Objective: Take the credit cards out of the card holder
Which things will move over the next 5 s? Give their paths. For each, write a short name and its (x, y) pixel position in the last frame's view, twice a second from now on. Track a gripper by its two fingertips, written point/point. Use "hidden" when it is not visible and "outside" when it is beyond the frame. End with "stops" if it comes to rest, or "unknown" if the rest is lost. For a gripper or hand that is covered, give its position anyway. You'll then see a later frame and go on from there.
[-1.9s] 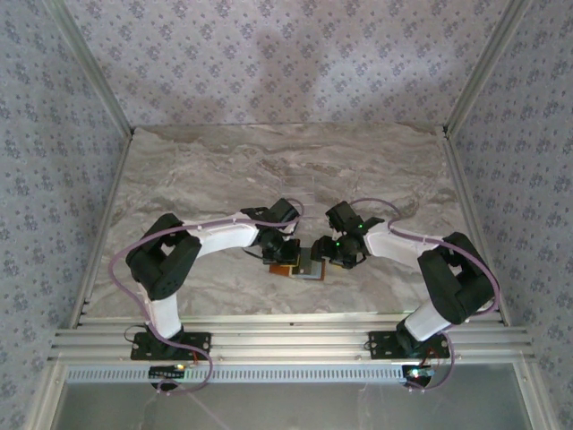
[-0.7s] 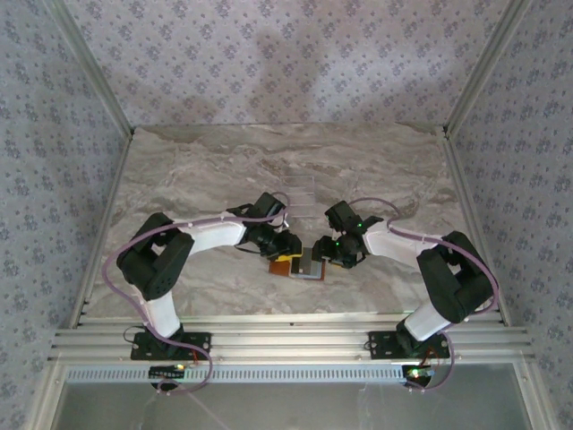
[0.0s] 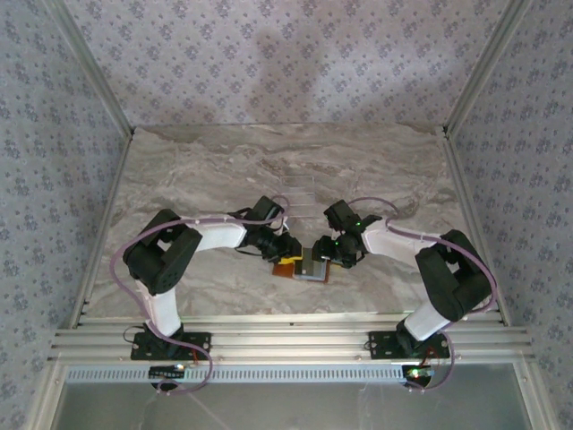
black credit card: (304, 262) (305, 262) (305, 262) (301, 260) (296, 259) (295, 237) (294, 215) (293, 193) (295, 196) (297, 195) (296, 202)
robot's left gripper: (295, 260)/(302, 257) (299, 258)/(303, 256) (302, 258)/(303, 258) (300, 257)/(301, 256) (291, 253)/(292, 253) (288, 225)/(289, 225) (285, 203)/(285, 203) (294, 191)/(294, 192) (296, 194)/(296, 195) (299, 194)/(299, 194) (299, 201)/(299, 201)
robot's right gripper: (316, 259)/(332, 263) (317, 260)/(332, 263) (319, 260)/(332, 263) (320, 260)/(332, 263) (320, 260)/(332, 263) (327, 251)/(340, 254) (342, 246)/(355, 249) stops

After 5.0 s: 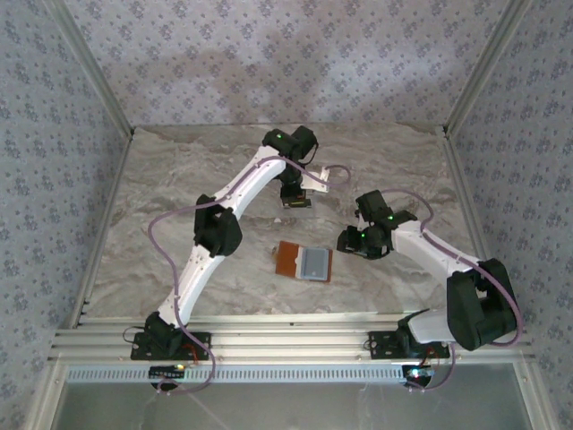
robot's left gripper: (299, 201)/(299, 201) (297, 211)/(297, 211) (299, 199)/(298, 207) (304, 188)/(306, 198) (297, 194)/(302, 199) (289, 221)/(293, 221) (288, 246)/(290, 246) (281, 257)/(281, 257) (281, 258)/(281, 258) (279, 258)/(280, 258) (268, 241)/(269, 241)
robot's right gripper: (341, 248)/(354, 252) (341, 248)/(354, 252) (341, 248)/(354, 252) (340, 248)/(352, 251) (332, 249)/(344, 252) (325, 251)/(337, 254) (317, 252)/(330, 255) (311, 255)/(324, 257) (307, 258)/(320, 259) (300, 256)/(312, 258) (288, 250)/(300, 252)

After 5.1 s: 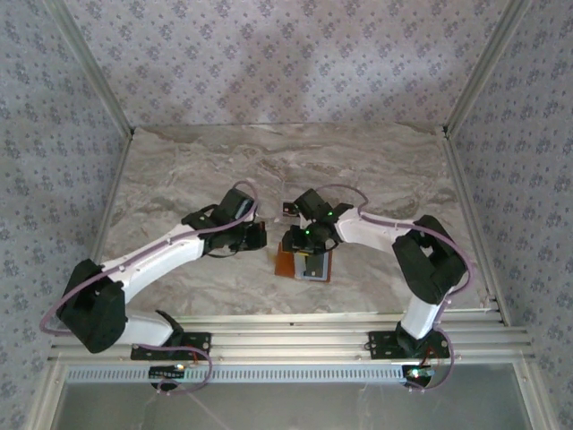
robot's left gripper: (264, 241)/(264, 240) (252, 241)/(253, 241) (258, 246)/(258, 246) (312, 257)/(313, 257) (326, 264)/(326, 264) (323, 265)/(323, 265) (317, 264)/(317, 263) (311, 262)/(313, 262) (305, 262)/(308, 261) (314, 258)/(318, 257) (314, 259)/(319, 259)
robot's right gripper: (286, 250)/(298, 252) (263, 236)/(275, 238) (307, 247)/(320, 249) (345, 251)/(357, 256) (352, 252)/(364, 258) (352, 252)/(364, 258) (352, 252)/(364, 258) (351, 252)/(364, 258) (349, 252)/(362, 257) stops

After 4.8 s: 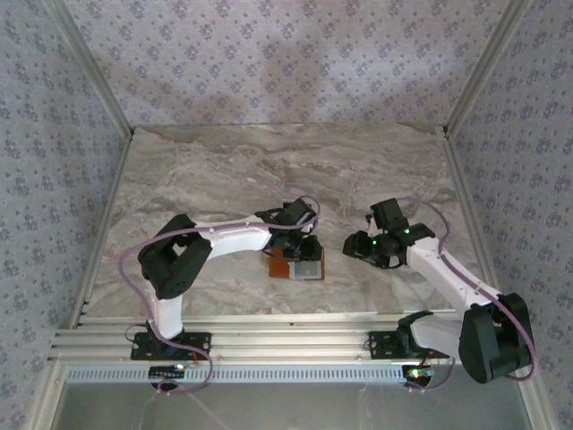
robot's left gripper: (314, 259)/(319, 258) (311, 261)/(318, 261) (294, 260)/(305, 260) (288, 259)/(300, 262) (296, 259)/(306, 259) (270, 257)/(277, 256) (253, 265)/(257, 265) stops
robot's right gripper: (346, 252)/(359, 257) (346, 252)/(359, 257) (346, 252)/(359, 258) (346, 253)/(359, 258) (334, 251)/(346, 255) (302, 248)/(314, 249) (292, 252)/(303, 252) (288, 259)/(300, 257) (267, 261)/(280, 261) (257, 263)/(267, 265) (255, 257)/(265, 258)

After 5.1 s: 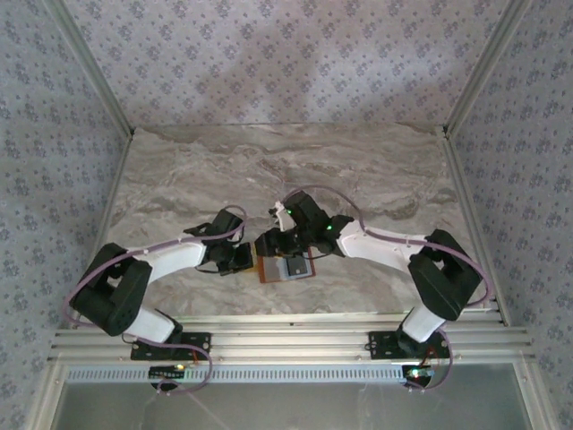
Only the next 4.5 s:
robot's left gripper: (250, 266)/(250, 266) (249, 252)/(251, 251) (281, 252)/(283, 251) (287, 253)/(288, 253) (288, 257)/(289, 257) (284, 261)/(284, 260) (278, 256)/(281, 255) (280, 262)/(287, 258) (282, 263)/(287, 259) (285, 261)/(288, 258)
robot's right gripper: (255, 252)/(265, 253) (291, 246)/(303, 248) (302, 254)/(313, 255) stops

